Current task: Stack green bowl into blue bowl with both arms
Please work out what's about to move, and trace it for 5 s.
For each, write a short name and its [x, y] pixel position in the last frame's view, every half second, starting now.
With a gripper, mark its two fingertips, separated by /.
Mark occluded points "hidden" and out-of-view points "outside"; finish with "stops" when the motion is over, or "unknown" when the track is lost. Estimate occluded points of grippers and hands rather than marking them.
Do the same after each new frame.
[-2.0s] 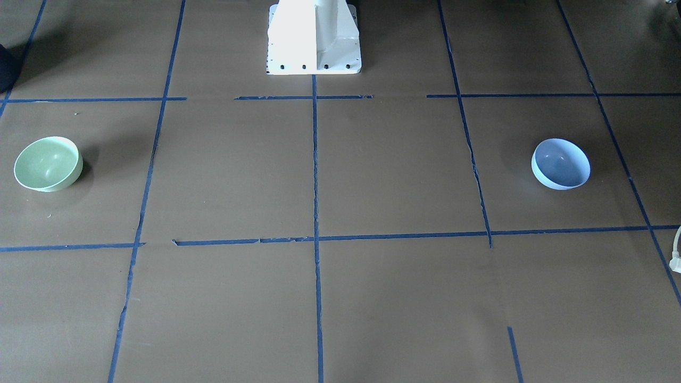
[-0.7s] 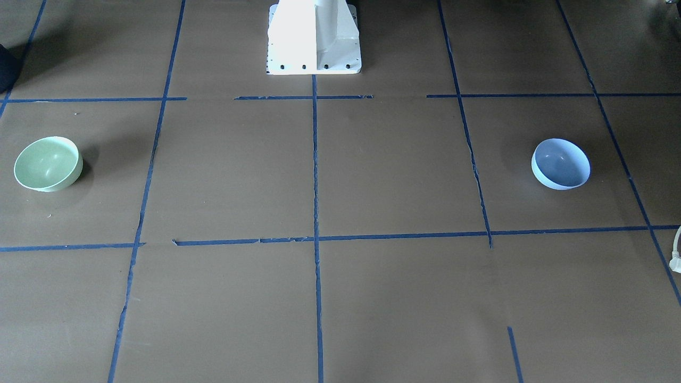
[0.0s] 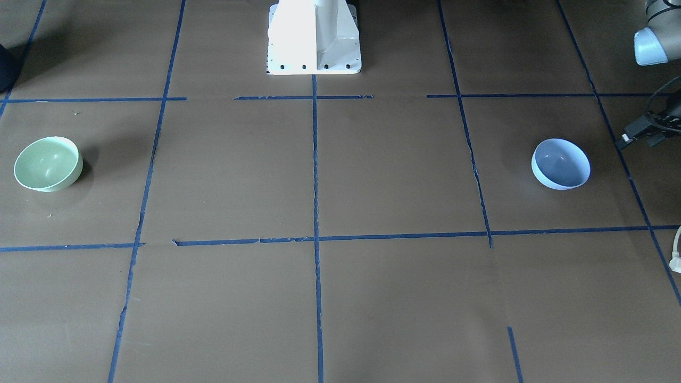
blue bowl: [561, 164] [561, 164] [559, 162] [558, 161] [485, 159] [405, 158] [350, 158] [337, 161] [323, 163] stops
robot's left gripper: [646, 145]/[617, 147] [606, 152]/[577, 155] [590, 155]/[564, 158] [574, 159]/[570, 159] [549, 154]/[548, 155] [454, 156]/[452, 156] [361, 152]/[359, 152] [348, 156]/[347, 157] [344, 154]/[342, 155] [361, 146]/[331, 154] [398, 124]/[362, 133]

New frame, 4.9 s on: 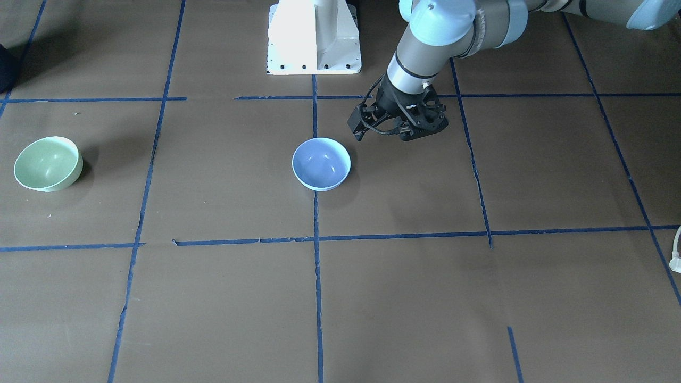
green bowl: [48, 164] [48, 164] [48, 164] [48, 164] [95, 160] [147, 157] [220, 152] [303, 147] [317, 145] [322, 151] [321, 161]
robot's left gripper: [391, 129]/[356, 138] [427, 114]/[390, 121] [437, 114]/[400, 121] [440, 115]/[403, 122] [443, 116]/[407, 124] [446, 117]/[410, 124] [467, 122]/[429, 126] [502, 127]/[463, 130] [536, 130]/[497, 135] [594, 135]/[552, 140] [634, 138]/[590, 142]
robot's right gripper: outside [5, 157]/outside [34, 160]/[2, 161] [46, 162]/[23, 163] [46, 158]/[44, 159] [99, 158]/[98, 159] [207, 163]/[205, 164] [293, 152]/[292, 152] [302, 148]/[301, 148] [302, 149]/[297, 150] [302, 151]/[269, 154]

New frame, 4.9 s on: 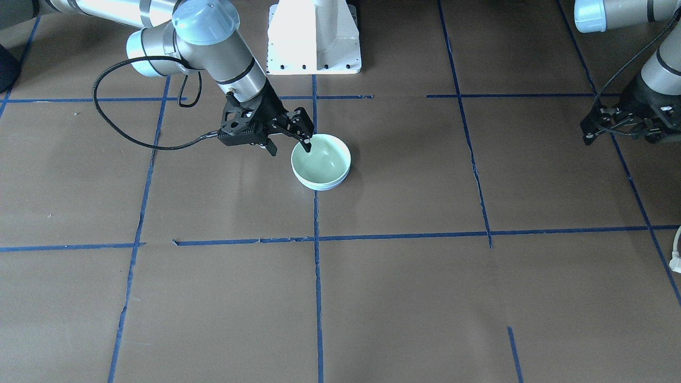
robot's left gripper: [628, 137]/[584, 142] outside/[641, 146] outside outside outside outside outside stops
robot's right gripper: [308, 149]/[277, 152] [226, 167]/[185, 172] [36, 181]/outside outside outside outside outside stops

